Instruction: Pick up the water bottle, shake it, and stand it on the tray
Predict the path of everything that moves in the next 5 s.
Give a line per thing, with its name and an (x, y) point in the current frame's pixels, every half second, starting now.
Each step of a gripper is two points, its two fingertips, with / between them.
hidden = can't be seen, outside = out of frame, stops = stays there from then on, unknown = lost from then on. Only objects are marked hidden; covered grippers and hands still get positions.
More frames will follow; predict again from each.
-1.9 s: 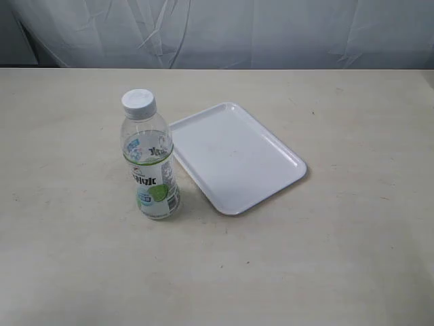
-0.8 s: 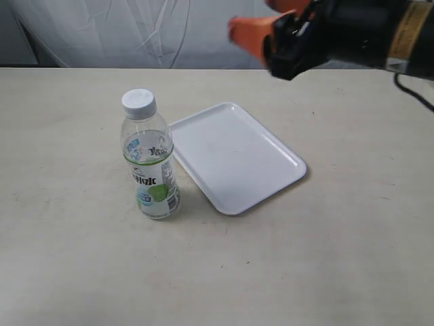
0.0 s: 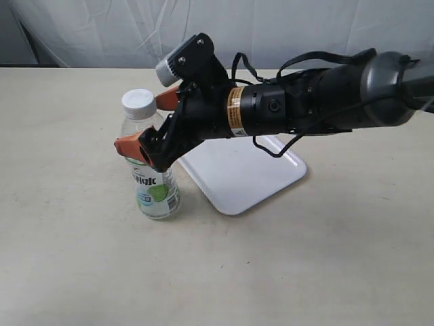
clear water bottle with white cap: (150, 156) (150, 156) (154, 147) (208, 84) (246, 17) (246, 84) (249, 111) (277, 94) (251, 68) (222, 51) (219, 87)
robot's right gripper: (118, 149)/(155, 105) (122, 172)/(156, 127) (125, 155)/(150, 125) outside (208, 48)/(254, 23) (213, 96)/(253, 72) (213, 103)/(253, 81) (242, 89)/(286, 71) (215, 53)/(261, 27) (152, 22)/outside (198, 81)/(236, 59)

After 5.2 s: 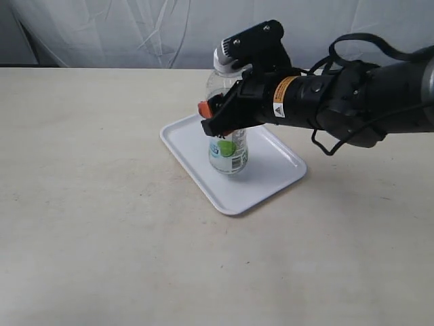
clear water bottle with white cap: (227, 112) (226, 123) stops
robot's right gripper: (201, 108)/(235, 87) (200, 121)/(232, 100) (194, 109)/(244, 82) (258, 44)/(313, 20) (361, 48)/(362, 48) (405, 91)/(405, 91) outside outside outside stops

